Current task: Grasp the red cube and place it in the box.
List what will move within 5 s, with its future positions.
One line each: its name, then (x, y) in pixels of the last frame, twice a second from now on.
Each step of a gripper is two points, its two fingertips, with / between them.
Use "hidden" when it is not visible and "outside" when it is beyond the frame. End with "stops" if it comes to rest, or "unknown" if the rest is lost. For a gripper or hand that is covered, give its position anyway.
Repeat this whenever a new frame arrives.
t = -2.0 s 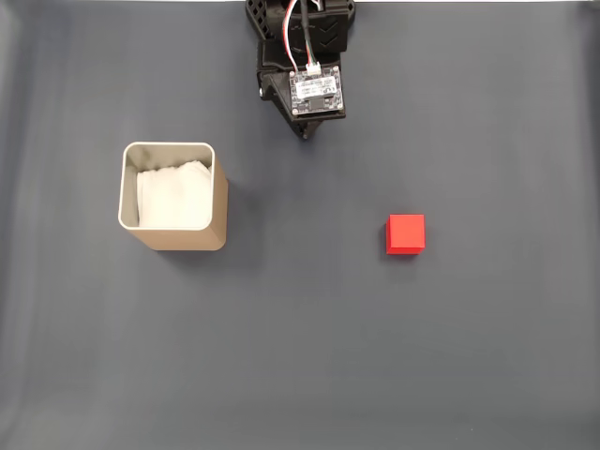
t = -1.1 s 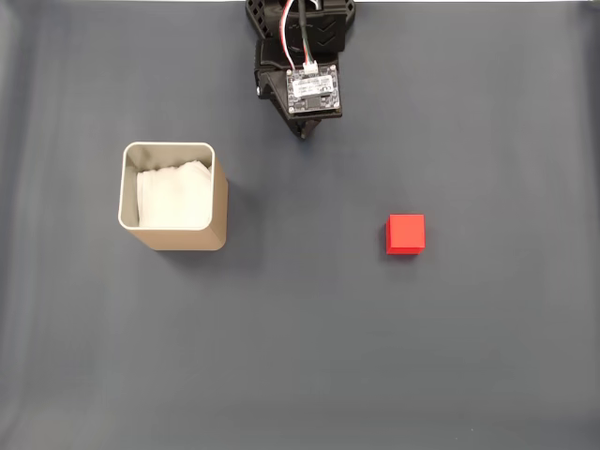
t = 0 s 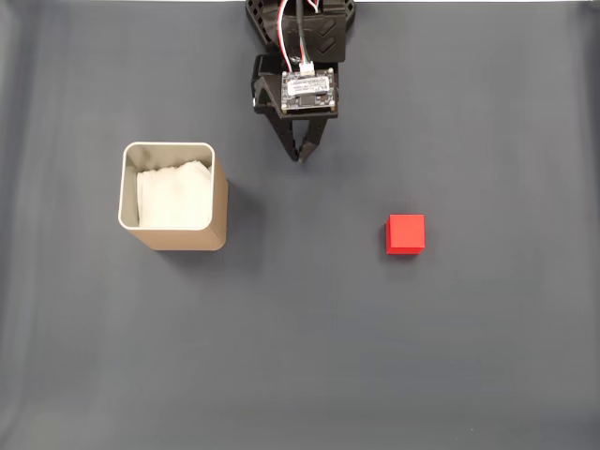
black gripper: (295, 160)/(301, 162) (292, 171)/(298, 172) (329, 159)/(337, 160) (367, 147)/(376, 147) (417, 148)/(429, 147) (415, 172)/(448, 167) (398, 190)/(454, 182) (384, 204)/(462, 194) (377, 219)/(470, 209) (375, 226)/(468, 218) (376, 230)/(467, 222)

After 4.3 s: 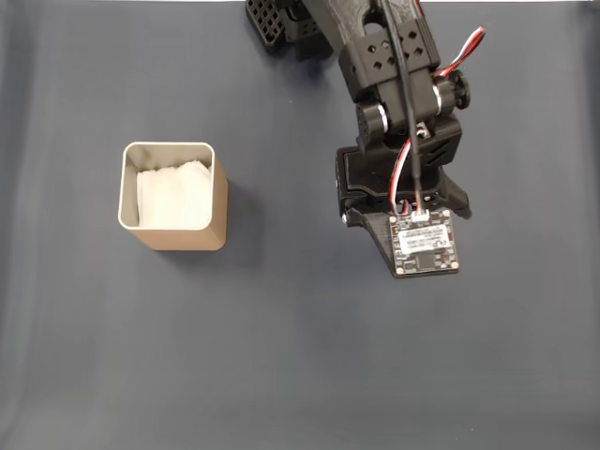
red cube: hidden hidden hidden hidden (405, 233) (403, 233) hidden (389, 230) hidden hidden (256, 180)
black gripper: (374, 225)/(468, 217) (375, 229)/(467, 220) (377, 232)/(466, 224) (378, 236)/(466, 228) (378, 235)/(461, 224) (379, 234)/(436, 228) (380, 235)/(427, 229) (373, 230)/(417, 223) (345, 201)/(392, 195) (300, 181)/(351, 179) (231, 178)/(287, 183)

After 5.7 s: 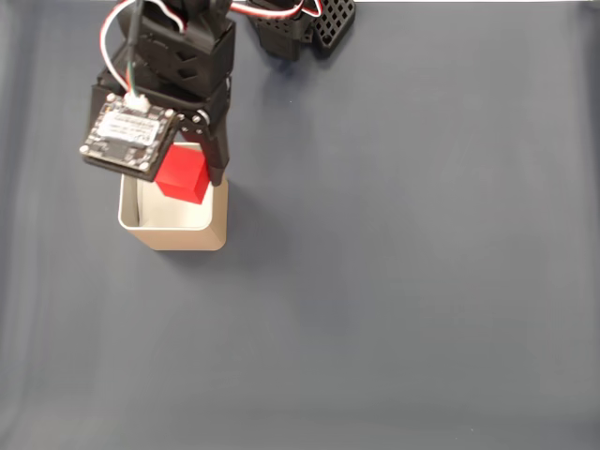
red cube: (183, 174) (164, 174) (161, 173) (157, 175) (164, 185) (180, 198) (187, 203) stops
black gripper: (157, 170)/(216, 185) (139, 170)/(198, 188) (135, 167)/(194, 185) (131, 169)/(189, 188) (131, 172)/(199, 197) (135, 174)/(219, 208) (135, 175)/(225, 211) (133, 175)/(187, 199) (155, 178)/(162, 183) (216, 187)/(224, 190) (267, 174)/(275, 176)

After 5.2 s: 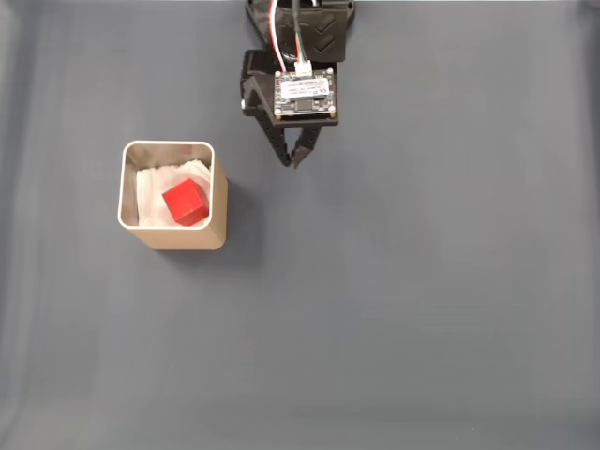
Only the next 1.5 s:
black gripper: (287, 166)/(294, 168) (297, 158)/(304, 159) (298, 149)/(303, 150) (298, 141)/(303, 141)

